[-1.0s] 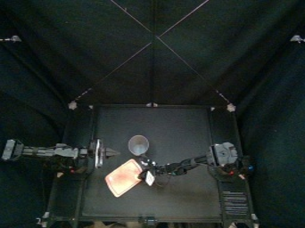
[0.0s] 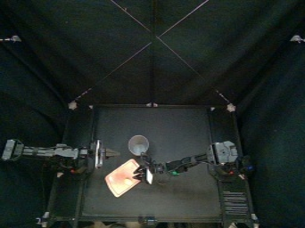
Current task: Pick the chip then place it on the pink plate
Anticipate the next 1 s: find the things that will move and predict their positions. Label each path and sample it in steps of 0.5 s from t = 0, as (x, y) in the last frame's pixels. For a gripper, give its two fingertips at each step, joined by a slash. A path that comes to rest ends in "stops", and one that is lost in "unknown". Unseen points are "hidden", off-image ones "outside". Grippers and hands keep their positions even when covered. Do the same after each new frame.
right gripper: (132, 178)/(133, 173) (156, 164)/(156, 159) (173, 159)/(172, 154)

